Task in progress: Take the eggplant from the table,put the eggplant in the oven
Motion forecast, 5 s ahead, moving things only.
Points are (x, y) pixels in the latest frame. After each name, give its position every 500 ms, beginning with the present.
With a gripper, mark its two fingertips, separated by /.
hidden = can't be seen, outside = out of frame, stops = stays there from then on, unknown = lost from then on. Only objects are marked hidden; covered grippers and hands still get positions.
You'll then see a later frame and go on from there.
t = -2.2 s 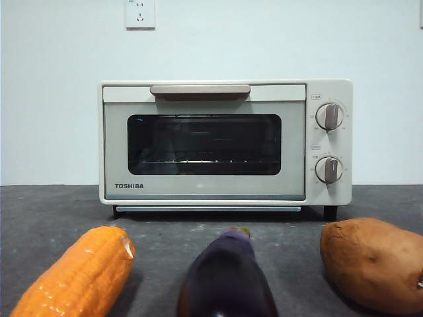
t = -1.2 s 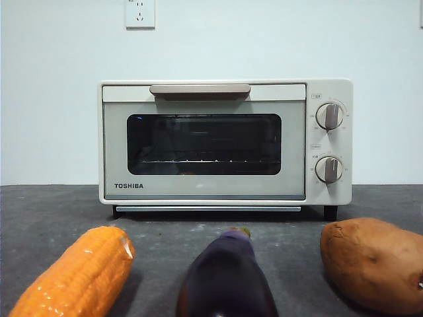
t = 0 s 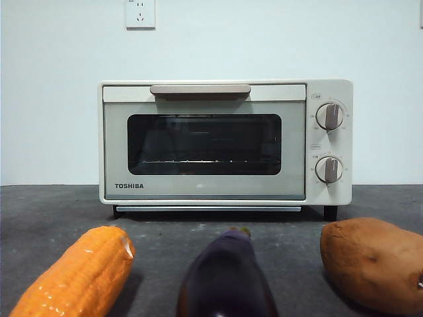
purple eggplant: (228, 279) (228, 279) (228, 279) (230, 279) (240, 281) (281, 134) hidden hidden hidden hidden hidden
oven door with glass window: (204, 142) (204, 142) (204, 142) (204, 142) (204, 142) (204, 142) (204, 142) (204, 142) (202, 168) (198, 218) (198, 215)
left gripper: outside (13, 61)/(16, 55) (24, 65)/(28, 59) (24, 65)/(28, 59) (24, 65)/(28, 59) (44, 48)/(48, 43) (111, 51)/(115, 47) (178, 73)/(183, 70) (190, 83)/(197, 81) (184, 59)/(192, 56) (124, 54)/(130, 50)
right gripper: outside outside (346, 67)/(383, 101) (225, 173)/(301, 201) (189, 281)/(263, 285) (203, 145)/(263, 136) outside outside outside outside outside

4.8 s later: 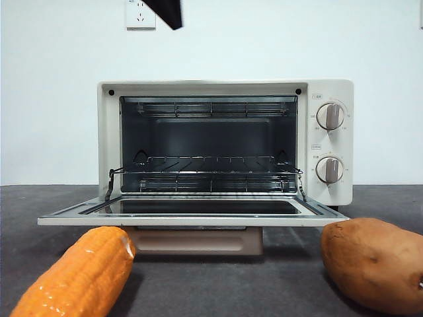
purple eggplant: hidden (344, 2) (204, 89) (224, 145) (235, 149) (237, 149) (237, 149) (237, 149) (237, 149) (237, 146) (234, 144)
oven door with glass window: (198, 215) (198, 215) (198, 215) (198, 215) (198, 215) (198, 215) (198, 215) (198, 215) (198, 215) (198, 199) (203, 155)
left gripper: (174, 29)/(181, 26) (62, 85)/(68, 80) (5, 144)/(11, 140) (7, 143)/(13, 138) (7, 143)/(13, 138) (8, 147)/(14, 143) (20, 193)/(27, 188) (40, 235)/(47, 230) (57, 243)/(64, 237) (67, 222)/(72, 215) (91, 155)/(95, 150)
right gripper: outside outside (185, 105)/(199, 84) (208, 158)/(212, 140) (213, 161)/(212, 142) (209, 152)/(209, 132) (193, 60)/(200, 48) outside outside outside outside

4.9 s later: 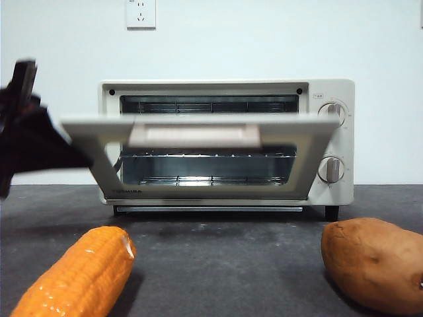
oven door with glass window: (202, 157) (205, 142) stops
left gripper: (89, 166)/(93, 161) (107, 78)/(110, 73) (70, 52)/(75, 46) (13, 86)/(18, 81) (9, 106)/(14, 100) outside outside outside outside outside outside
right gripper: outside outside (367, 39)/(422, 49) (417, 84)/(422, 109) (414, 79)/(422, 106) (414, 78)/(422, 106) (414, 78)/(422, 106) (414, 78)/(422, 106) (414, 78)/(422, 106) outside outside

